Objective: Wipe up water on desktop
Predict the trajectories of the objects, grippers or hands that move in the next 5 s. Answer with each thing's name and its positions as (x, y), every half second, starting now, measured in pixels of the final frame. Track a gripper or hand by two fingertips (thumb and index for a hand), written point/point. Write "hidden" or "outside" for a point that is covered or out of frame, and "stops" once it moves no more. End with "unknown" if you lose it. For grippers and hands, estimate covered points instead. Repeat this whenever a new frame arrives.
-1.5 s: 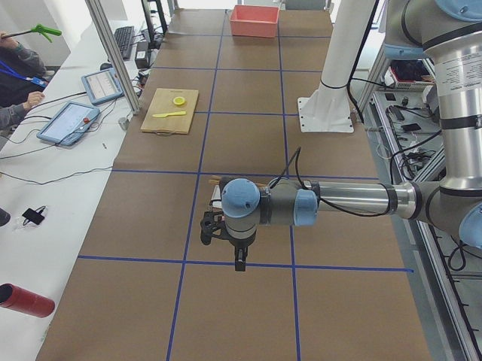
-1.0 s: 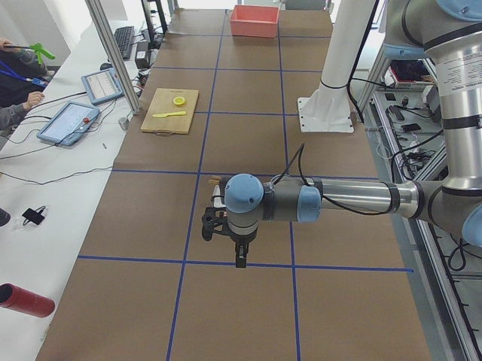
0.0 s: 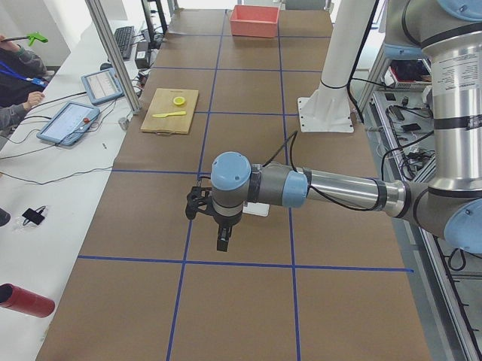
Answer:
dark grey cloth: hidden hidden (237, 193) (237, 193) (237, 193) (237, 193) (237, 193) (237, 192) (236, 191) (232, 186) (216, 159)
robot's left gripper: (220, 245)/(226, 218) (196, 237)/(207, 212) (187, 222)/(199, 199) (203, 209)/(211, 186) (220, 195)/(227, 174) (224, 192)/(229, 176) (226, 187)/(228, 182) (227, 186)/(228, 182) (227, 184)/(228, 183) (221, 179)/(221, 178) (203, 155)/(203, 154)
robot's right gripper: outside outside outside (243, 3)/outside (242, 4)/outside (242, 4)/outside (242, 4)/outside (242, 4)/outside (242, 4)/outside (241, 3)/outside (236, 6)/(234, 0)

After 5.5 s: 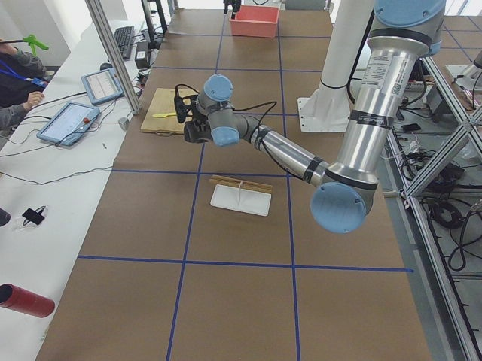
dark grey cloth: (198, 131) (205, 110) (211, 88) (218, 71) (224, 67) (231, 62) (233, 61) (232, 59) (231, 56) (231, 53) (225, 50)
green-tipped reacher tool: (23, 42) (22, 42) (21, 41) (21, 41) (22, 41) (22, 41) (26, 46) (25, 45) (21, 39) stops
robot's left gripper: (193, 125)/(193, 124) (197, 99)/(197, 99) (209, 78)/(209, 78) (214, 63)/(213, 63) (221, 57)/(221, 56) (230, 53)/(230, 53) (231, 53)/(231, 53) (231, 54)/(231, 53) (231, 63)/(229, 59) (232, 85)/(227, 69) (225, 110)/(225, 93)
robot's right gripper: (233, 20)/(226, 15) (233, 30)/(223, 26) (231, 49)/(221, 42) (237, 65)/(226, 57) (243, 73)/(232, 65) (242, 74)/(233, 66) (238, 72)/(234, 68) (236, 69)/(235, 69) (233, 67)/(233, 66) (227, 60)/(227, 60) (221, 54)/(221, 54)

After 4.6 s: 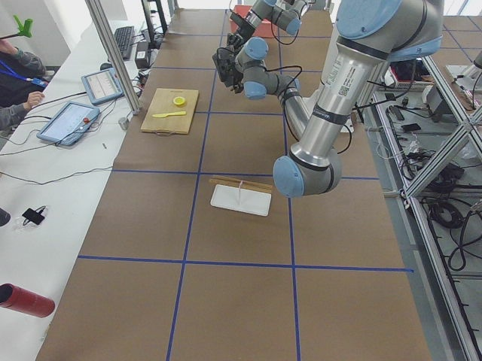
dark grey cloth: (230, 53) (224, 50) (218, 47) (217, 44) (220, 43) (224, 41) (232, 42) (236, 48) (234, 63) (236, 78) (239, 74)
green-tipped reacher tool: (17, 33) (20, 37) (23, 40) (24, 44) (22, 46) (21, 49) (24, 47) (28, 45) stops
human hand on the left: (1, 38)/(3, 41) (4, 39)/(5, 43) (6, 40)/(8, 44) (8, 41)/(9, 45) stops
robot's left gripper: (232, 89)/(227, 70) (224, 113)/(225, 96) (214, 131)/(220, 119) (198, 166)/(208, 151) (191, 228)/(202, 206) (223, 264)/(228, 236) (231, 271)/(236, 243) stops
robot's right gripper: (226, 59)/(226, 59) (221, 53)/(221, 53) (217, 48)/(217, 48) (217, 41)/(217, 41) (219, 36)/(219, 36) (226, 34)/(226, 34) (239, 33)/(239, 32) (234, 42)/(234, 42) (232, 66)/(232, 65) (235, 85)/(235, 84) (239, 77)/(239, 76)

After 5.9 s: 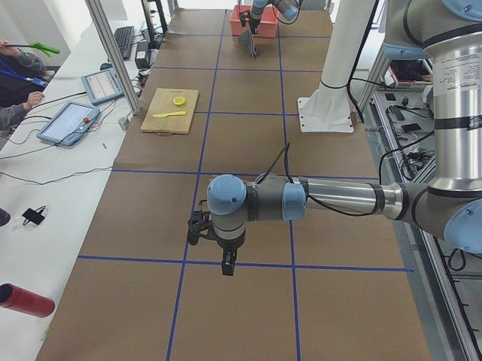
dark grey cloth: (248, 43) (249, 58) (250, 73) (256, 83) (257, 69) (258, 54) (259, 48) (258, 52) (262, 69) (264, 83) (256, 66)
robot's right gripper: (251, 35)/(251, 35) (246, 46)/(246, 46) (249, 73)/(249, 73) (257, 84)/(257, 84) (261, 71)/(261, 71) (263, 50)/(263, 49) (263, 38)/(263, 37) (259, 47)/(259, 47) (261, 68)/(261, 68) (266, 88)/(266, 88) (260, 82)/(260, 82)

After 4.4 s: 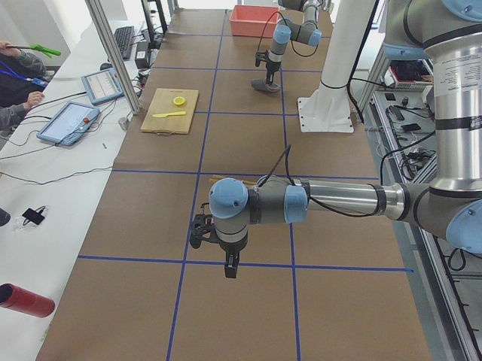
dark grey cloth: (266, 86) (257, 69) (248, 52) (239, 35) (251, 13) (265, 6) (271, 4) (268, 5) (265, 6) (264, 10) (264, 16)
robot's right gripper: (266, 87)/(266, 87) (262, 84)/(262, 84) (248, 63)/(248, 63) (243, 31)/(243, 31) (253, 6)/(252, 6) outside outside outside outside outside (272, 1)/outside

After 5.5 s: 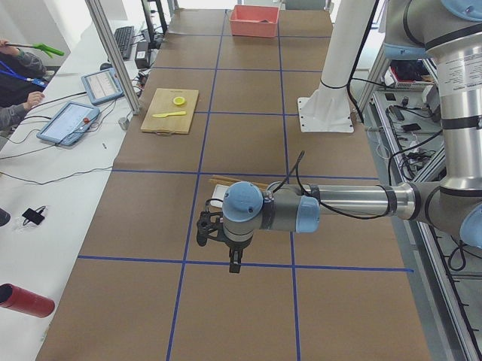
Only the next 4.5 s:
robot's right gripper: outside (246, 2)/outside (243, 7)/(244, 0) (246, 6)/outside stops

